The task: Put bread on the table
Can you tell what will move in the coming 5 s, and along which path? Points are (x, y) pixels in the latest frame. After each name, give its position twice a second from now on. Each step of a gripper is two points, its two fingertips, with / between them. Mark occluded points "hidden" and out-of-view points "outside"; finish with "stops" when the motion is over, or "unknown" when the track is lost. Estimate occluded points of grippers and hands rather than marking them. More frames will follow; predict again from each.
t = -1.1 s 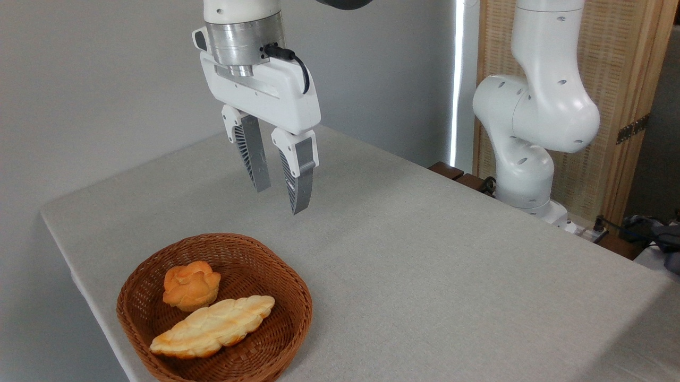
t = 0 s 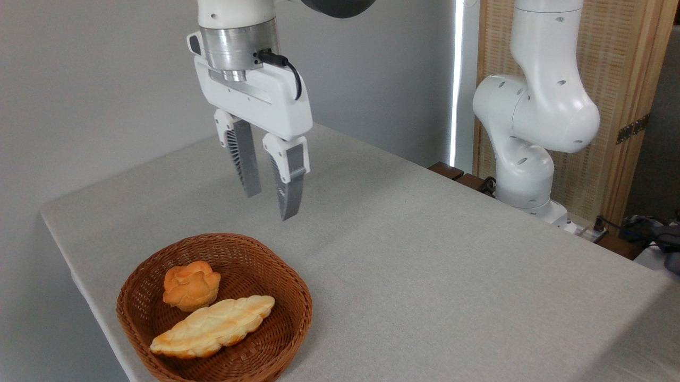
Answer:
long pale bread loaf: (212, 327) (212, 327) (212, 327) (212, 327) (212, 327) (212, 327) (212, 326) (212, 326) (230, 285) (260, 218) (292, 203)
robot gripper: (252, 196)/(286, 220) (222, 233)/(255, 260) (192, 271)/(225, 301) (185, 293)/(216, 325) (194, 306)/(222, 338) (201, 317)/(225, 347) (202, 319)/(221, 342) (204, 321)/(217, 337) (221, 281)/(233, 294) (250, 213)/(263, 224) (282, 199)/(293, 209)

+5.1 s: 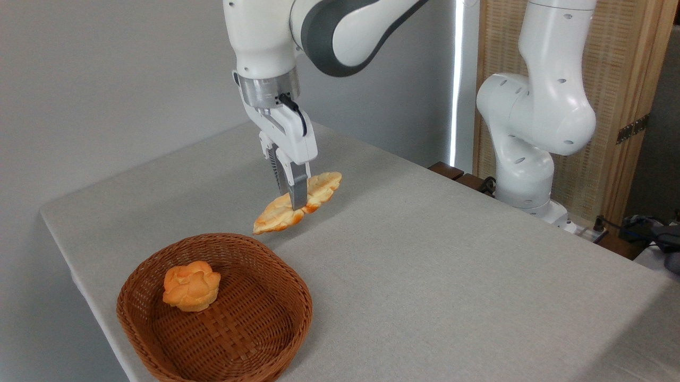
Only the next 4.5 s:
long pale bread loaf: (299, 203) (301, 207) (304, 210) (310, 217) stops
robot gripper: (288, 198)/(299, 209) (292, 203)/(303, 214) (296, 207)/(307, 219) (292, 201)/(309, 221) (289, 198)/(307, 220) (274, 192)/(296, 215) (257, 185)/(284, 208) (240, 178)/(271, 202) (237, 180)/(270, 204) (239, 184)/(272, 207)

